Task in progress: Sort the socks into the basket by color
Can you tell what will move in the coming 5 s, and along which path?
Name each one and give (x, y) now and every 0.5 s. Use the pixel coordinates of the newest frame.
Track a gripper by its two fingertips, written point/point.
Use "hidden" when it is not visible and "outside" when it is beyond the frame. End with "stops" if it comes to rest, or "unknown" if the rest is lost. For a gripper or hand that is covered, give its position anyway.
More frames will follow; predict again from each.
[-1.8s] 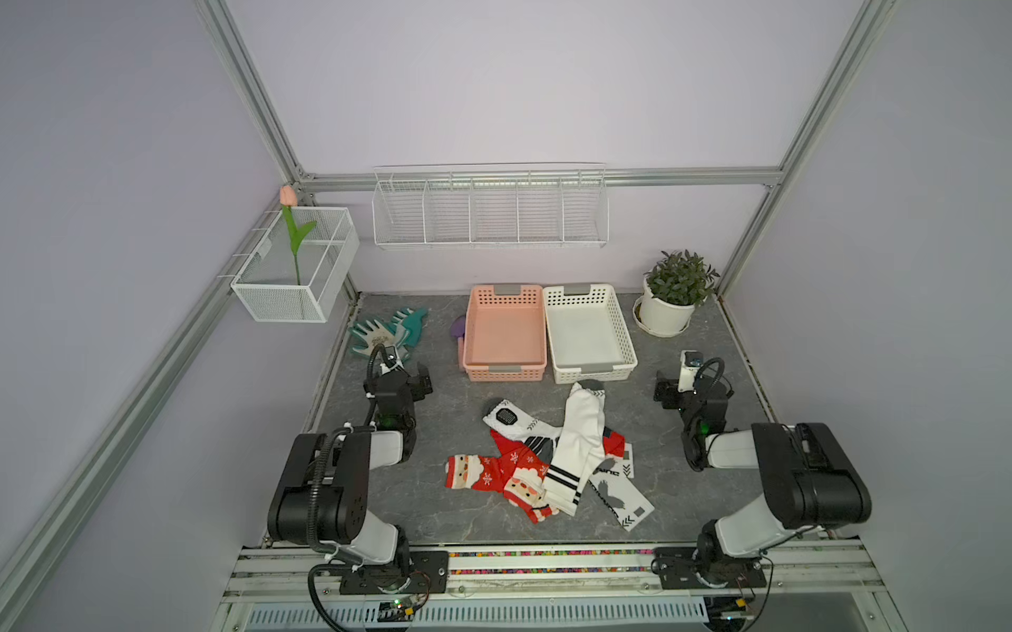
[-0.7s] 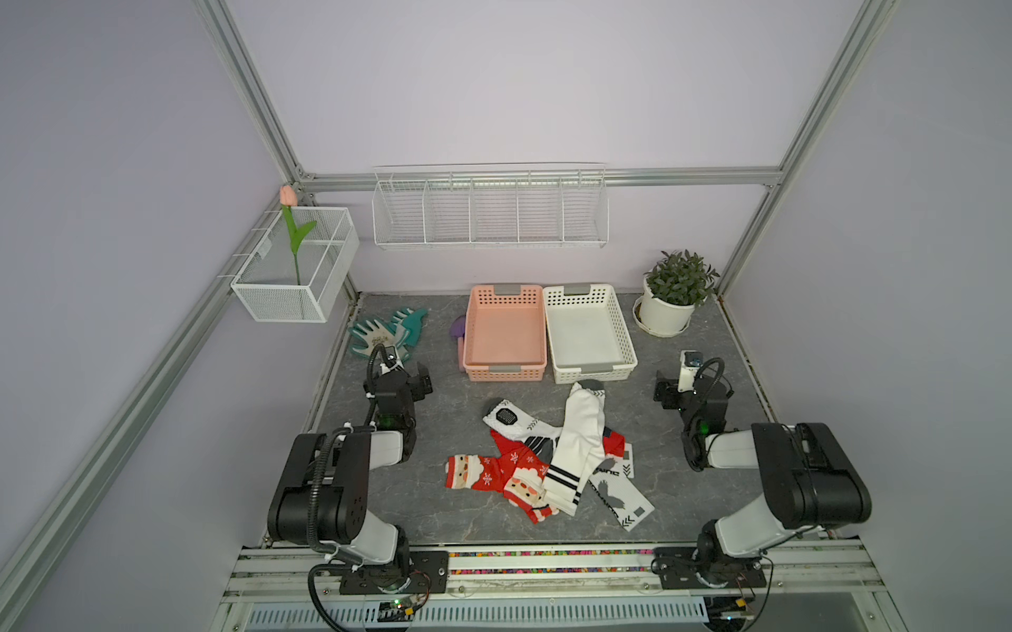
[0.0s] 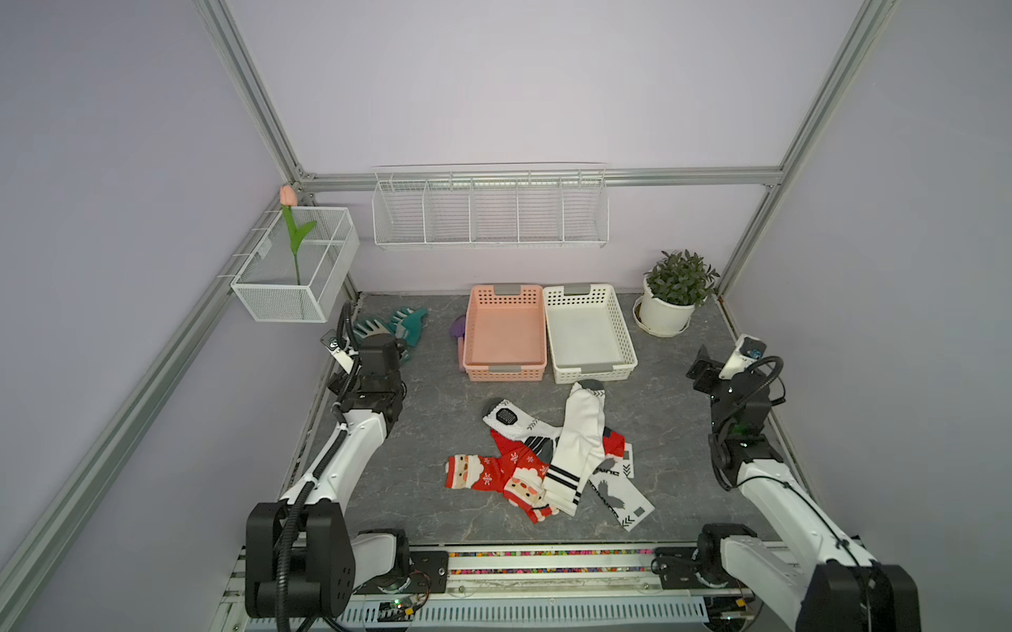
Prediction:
robot's left gripper: (337, 376)/(370, 345) (375, 380)/(409, 352) (386, 359)/(424, 337) (389, 354)/(427, 333) (384, 355)/(424, 335) (392, 345)/(432, 327) stops
robot's right gripper: (703, 346)/(742, 359) (665, 361)/(699, 373) (651, 391)/(683, 405) (658, 404)/(691, 417) (640, 402)/(670, 411) (619, 440)/(648, 444) (594, 452)/(614, 455) (582, 445)/(598, 449) (580, 448)/(593, 451) (577, 449)/(584, 451) (577, 445)/(579, 445)

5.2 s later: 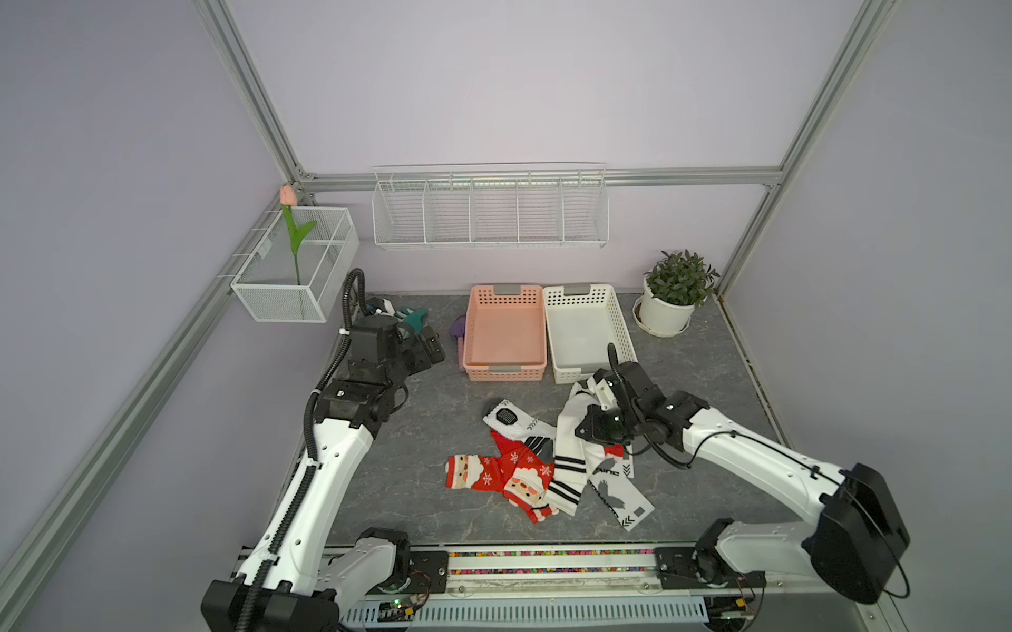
white sock with black stripes: (576, 433) (580, 403) (585, 373) (577, 337) stops
robot's right gripper: (576, 433)/(578, 433) (581, 403)/(583, 403) (591, 354)/(592, 354) (582, 322)/(584, 322) (573, 323)/(575, 323) (573, 325)/(577, 326) (571, 333)/(582, 336) (585, 330)/(598, 333) (600, 358)/(616, 359) (614, 402)/(631, 402) (613, 442)/(630, 443)

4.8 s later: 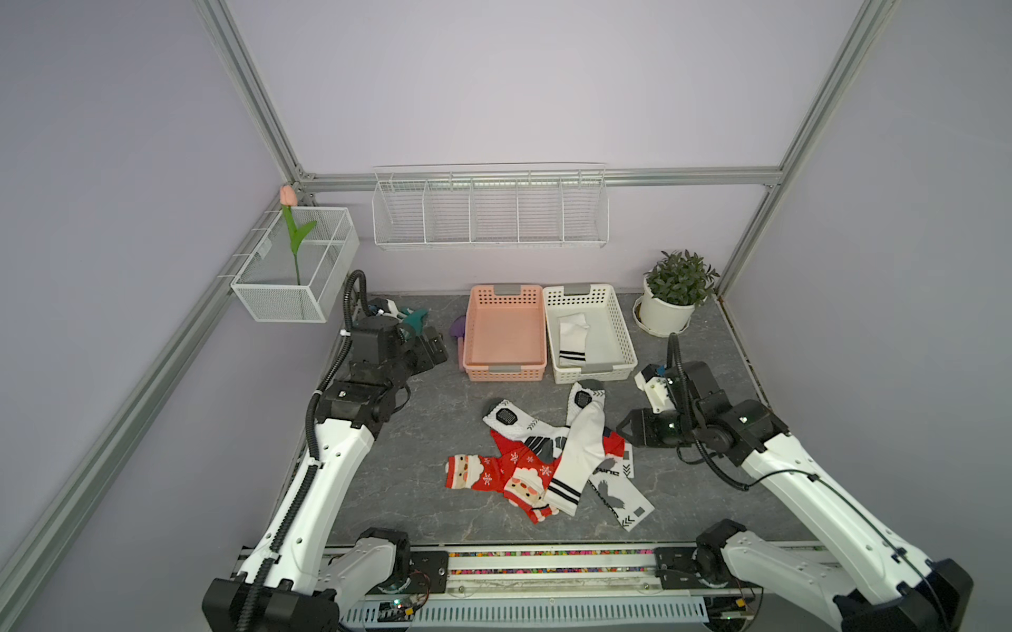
white sock with black stripes: (577, 460) (577, 460) (577, 460) (577, 460) (577, 460) (577, 460) (577, 457) (577, 449) (577, 441) (571, 407) (565, 372)
robot's left gripper: (401, 349)/(441, 334) (402, 350)/(442, 334) (402, 350)/(442, 334) (403, 350)/(442, 335) (403, 350)/(443, 335) (403, 350)/(443, 335) (403, 350)/(443, 335) (404, 350)/(443, 335) (404, 350)/(444, 335) (418, 351)/(458, 339) (430, 352)/(470, 341)
robot's right gripper: (617, 430)/(634, 431) (605, 449)/(621, 451) (593, 445)/(609, 447) (590, 447)/(601, 448) (589, 448)/(599, 450) (592, 455)/(596, 456) (591, 446)/(593, 447) (590, 430)/(591, 431) (588, 417)/(590, 417) (581, 392)/(583, 392) (573, 348)/(575, 348)

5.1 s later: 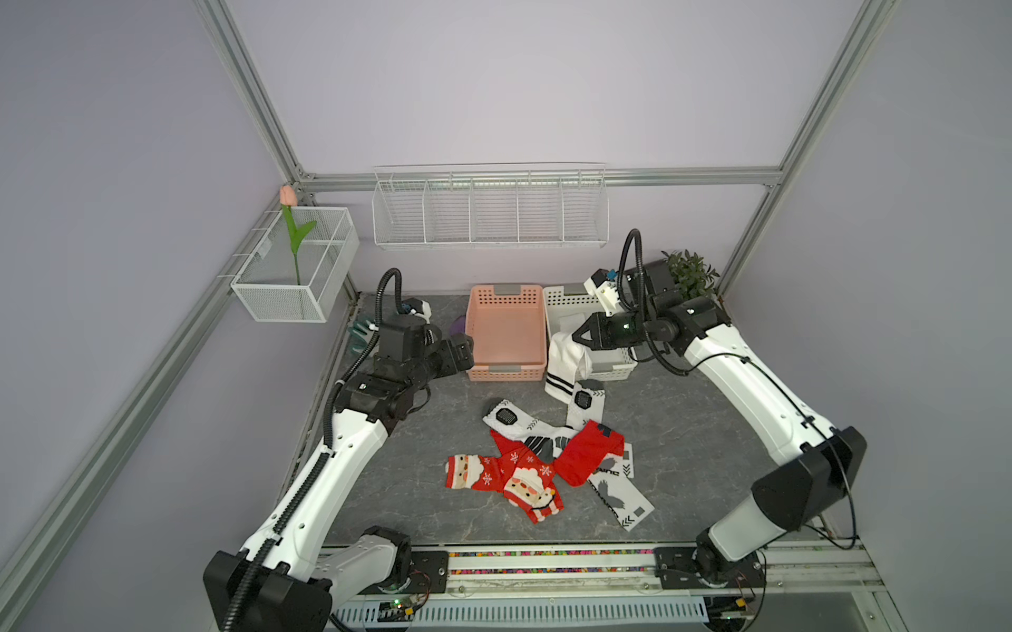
white sock with black stripes: (564, 365) (571, 327) (576, 328) (581, 328) stops
robot's left gripper: (431, 351)/(470, 341) (430, 352)/(470, 343) (428, 351)/(468, 342) (428, 351)/(468, 342) (428, 351)/(468, 342) (428, 351)/(468, 342) (428, 351)/(468, 342) (438, 358)/(477, 351) (489, 370)/(527, 375) (526, 400)/(557, 410) (548, 424)/(577, 433)
robot's right gripper: (574, 338)/(575, 338) (574, 307)/(576, 307) (579, 302)/(581, 302) (591, 317)/(592, 318) (592, 318)/(601, 321) (600, 322)/(610, 325) (595, 347)/(606, 348) (607, 355)/(619, 355) (619, 367)/(633, 367) (626, 374)/(641, 375) (632, 375)/(647, 376)

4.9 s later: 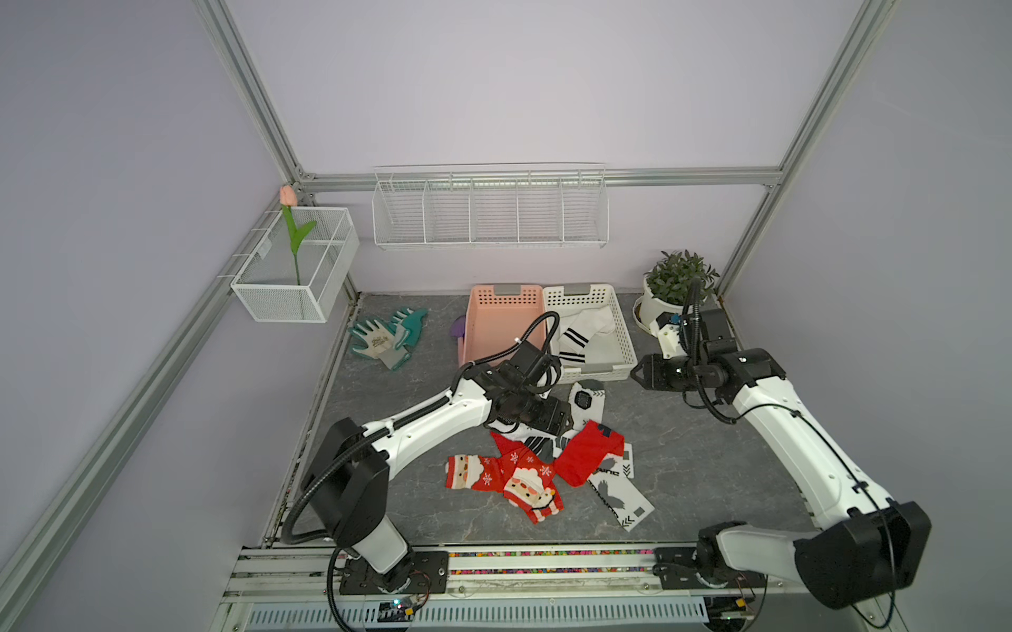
plain red sock: (588, 452) (588, 452) (588, 452) (588, 452) (588, 452) (588, 452) (588, 450) (588, 445) (588, 426) (571, 400) (541, 368)
robot's left gripper: (543, 418)/(572, 426) (560, 432)/(584, 442) (563, 436)/(585, 445) (567, 437)/(589, 446) (570, 441)/(586, 448) (575, 442)/(583, 446) (578, 446)/(579, 446) (587, 429)/(588, 430) (587, 420)/(588, 420) (592, 379)/(594, 379) (549, 330)/(550, 330)

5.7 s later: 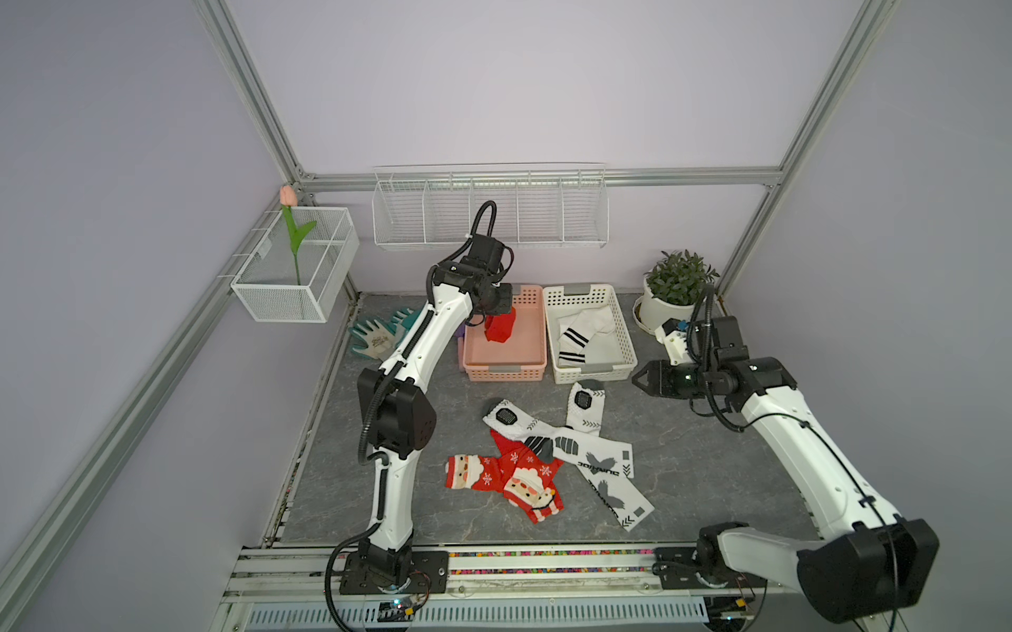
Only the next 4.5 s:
plain red sock: (500, 324) (497, 329) (493, 333) (490, 339) stops
robot's left gripper: (500, 306)/(501, 306) (494, 309)/(495, 309) (491, 317)/(492, 317) (489, 322)/(491, 322) (484, 329)/(490, 329) (476, 317)/(483, 316) (477, 322)/(484, 322) (475, 330)/(482, 330) stops
robot's right gripper: (633, 381)/(648, 383) (634, 380)/(649, 382) (634, 380)/(650, 382) (633, 381)/(650, 383) (632, 382)/(649, 384) (618, 396)/(635, 396) (606, 423)/(624, 422) (594, 440)/(613, 437) (581, 451)/(600, 446) (565, 458)/(583, 450)

